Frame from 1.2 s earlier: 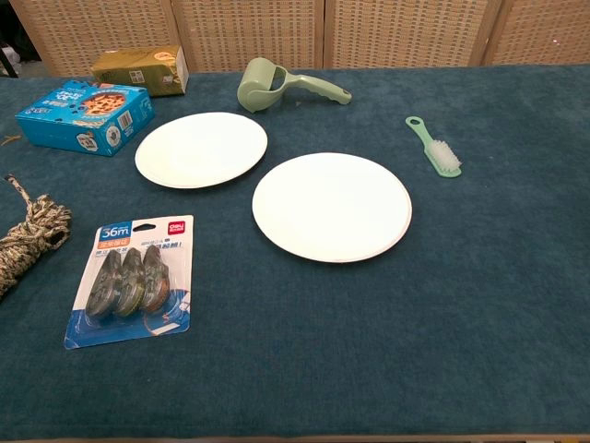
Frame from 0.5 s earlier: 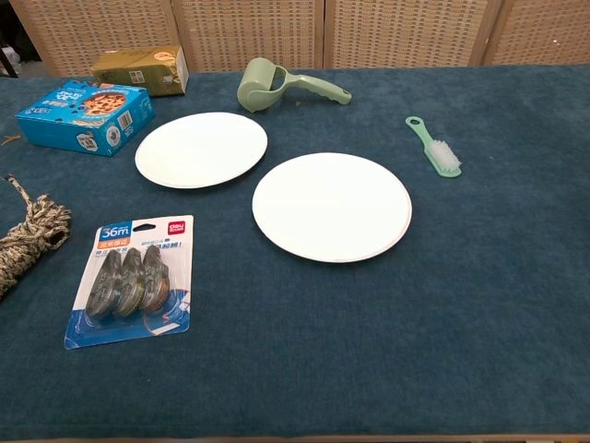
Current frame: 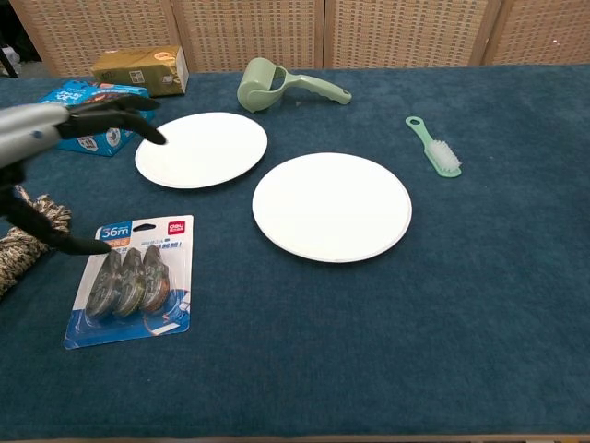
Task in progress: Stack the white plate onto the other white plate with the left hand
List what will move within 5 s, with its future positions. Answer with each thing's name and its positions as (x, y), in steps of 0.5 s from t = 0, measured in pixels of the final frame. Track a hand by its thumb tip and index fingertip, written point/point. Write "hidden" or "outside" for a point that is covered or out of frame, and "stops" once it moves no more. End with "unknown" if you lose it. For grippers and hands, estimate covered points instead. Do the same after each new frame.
white plate: (332, 207) (332, 207) (334, 205) (338, 200) (338, 182) (327, 136) (282, 79) (229, 81) (175, 102) (175, 126) (181, 147)
white plate: (201, 150) (201, 150) (201, 150) (201, 150) (201, 150) (201, 150) (201, 150) (196, 146) (190, 140) (190, 150) (190, 150)
left robot hand: (110, 248)/(165, 142) (234, 258)/(283, 174) (274, 255)/(309, 200) (294, 229)/(309, 217) (297, 186)/(305, 184) (287, 113)/(293, 108) (239, 51)/(244, 45) (184, 58)/(188, 53) (130, 88)/(134, 82) (132, 136)/(141, 108) (134, 179)/(152, 119)

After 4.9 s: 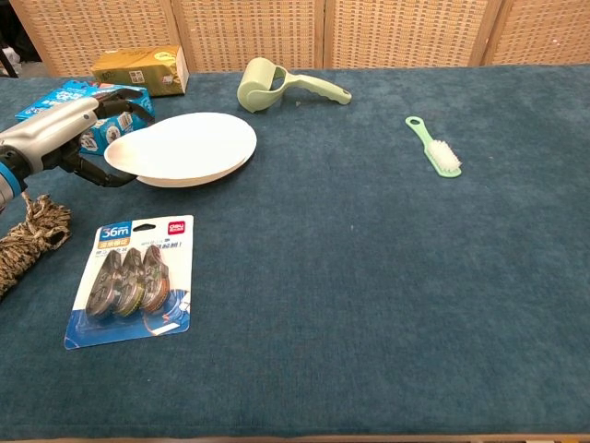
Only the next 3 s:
left robot hand: (136, 175)/(152, 121) (121, 202)/(152, 109) (131, 206)/(171, 111) (159, 198)/(196, 112) (173, 187)/(207, 106) (150, 193)/(190, 112) (100, 190)/(146, 100)

